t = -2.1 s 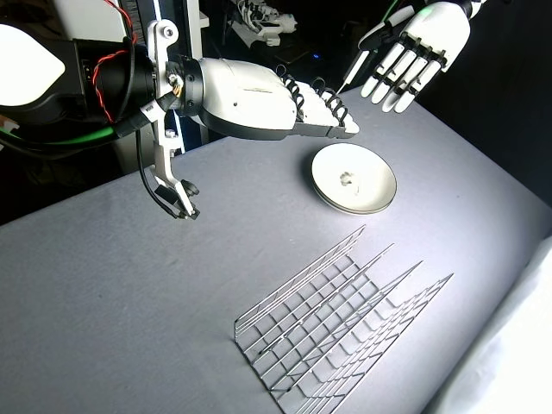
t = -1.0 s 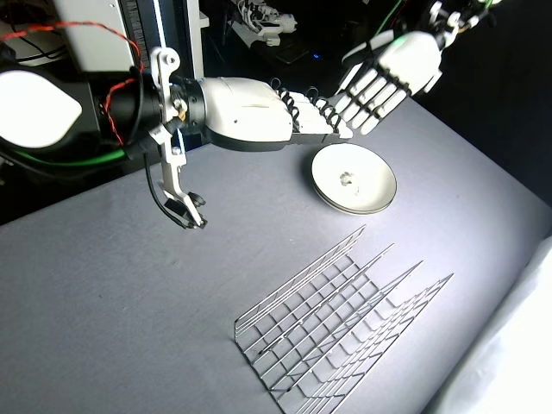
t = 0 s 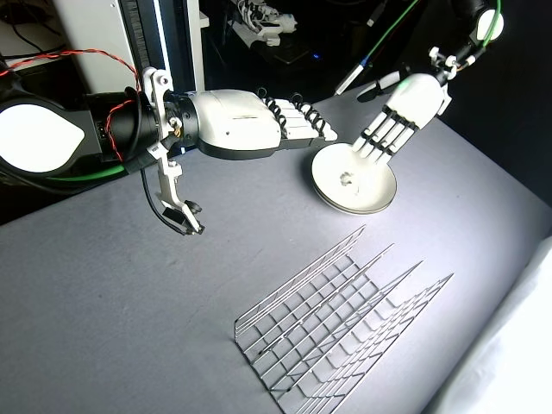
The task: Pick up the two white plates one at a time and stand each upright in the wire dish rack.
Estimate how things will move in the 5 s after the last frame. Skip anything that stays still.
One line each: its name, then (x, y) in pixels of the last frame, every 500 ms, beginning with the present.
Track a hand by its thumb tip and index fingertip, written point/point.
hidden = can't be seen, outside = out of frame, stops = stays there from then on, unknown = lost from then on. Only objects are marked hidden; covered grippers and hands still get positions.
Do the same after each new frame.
white plate: (354, 178) (354, 178) (354, 178) (350, 180) (346, 183) (344, 184) (343, 183) (341, 182) (337, 178) (338, 168) (352, 163)
left robot hand: (266, 135)/(328, 129) (267, 135)/(330, 129) (272, 162)/(332, 155) (274, 178)/(338, 159) (277, 194)/(344, 162) (293, 205)/(348, 169) (310, 205)/(347, 173) (317, 198)/(346, 172) (319, 189)/(346, 164) (322, 175)/(350, 150) (335, 161)/(367, 138)
right robot hand: (359, 98)/(354, 150) (356, 106)/(351, 156) (358, 112)/(354, 161) (347, 119)/(347, 162) (336, 126)/(341, 163) (332, 129)/(338, 164) (333, 128)/(339, 163) (341, 120)/(346, 161) (359, 97)/(369, 148) (377, 72)/(400, 123) (391, 62)/(420, 111)

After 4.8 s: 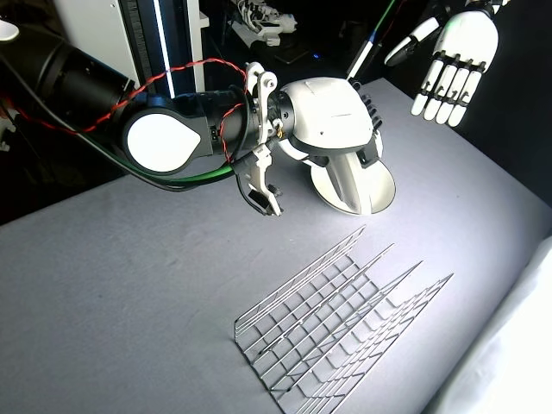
white plate: (342, 162) (366, 163) (384, 168) (397, 177) (389, 211) (362, 259) (341, 301) (330, 306) (318, 311) (315, 314) (318, 316)
wire dish rack: (333, 323) (333, 323) (333, 323) (333, 323) (333, 323) (332, 323) (329, 321) (327, 317) (325, 312) stops
left robot hand: (326, 164)/(355, 140) (348, 156)/(384, 136) (367, 154)/(409, 139) (382, 159)/(427, 150) (373, 190)/(425, 184) (350, 236)/(405, 229) (328, 281)/(379, 277) (317, 285)/(369, 281) (307, 289)/(359, 285) (306, 268)/(371, 259) (311, 229)/(397, 212)
right robot hand: (387, 63)/(415, 113) (396, 61)/(428, 108) (400, 61)/(435, 104) (399, 66)/(434, 99) (381, 72)/(408, 110) (363, 86)/(375, 141) (354, 92)/(367, 148) (353, 101)/(363, 155) (351, 110)/(360, 162) (350, 115)/(361, 166) (351, 118)/(364, 168)

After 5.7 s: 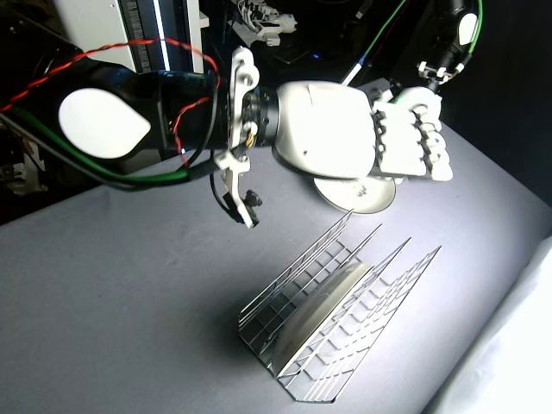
white plate: (354, 179) (365, 175) (366, 176) (367, 176) (367, 176) (366, 176) (364, 174) (358, 171) (356, 158) (364, 146) (381, 141)
left robot hand: (317, 175)/(434, 147) (295, 174)/(386, 138) (294, 180)/(367, 143) (307, 183)/(371, 151) (322, 195)/(375, 165) (340, 188)/(372, 168) (342, 182)/(370, 163) (339, 175)/(367, 156) (340, 156)/(368, 139) (348, 136)/(380, 122) (364, 125)/(403, 114)
right robot hand: (351, 121)/(369, 171) (352, 122)/(368, 173) (351, 123)/(368, 173) (351, 123)/(368, 173) (351, 123)/(368, 173) (351, 123)/(368, 173) (356, 121)/(374, 171) (376, 105)/(399, 155) (396, 83)/(428, 133) (413, 74)/(450, 124) (416, 69)/(447, 125)

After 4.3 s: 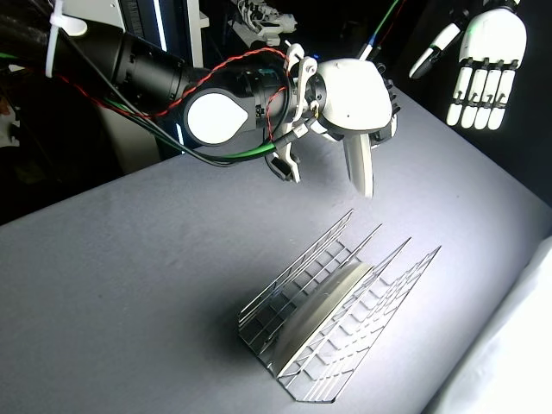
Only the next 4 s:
white plate: (321, 319) (321, 319) (321, 319) (321, 319) (321, 319) (315, 323) (311, 327) stops
white plate: (357, 148) (374, 143) (383, 147) (374, 184) (356, 219) (342, 243) stops
left robot hand: (342, 140)/(371, 126) (358, 129)/(394, 117) (367, 128)/(409, 119) (359, 163)/(403, 158) (341, 199)/(385, 197) (326, 221)/(375, 218) (318, 214)/(391, 204) (315, 191)/(394, 165) (312, 168)/(398, 126)
right robot hand: (411, 76)/(451, 123) (414, 71)/(448, 125) (422, 70)/(456, 127) (418, 78)/(456, 129) (413, 82)/(451, 131) (412, 83)/(449, 131) (409, 83)/(445, 131) (401, 77)/(433, 127) (393, 72)/(421, 123)

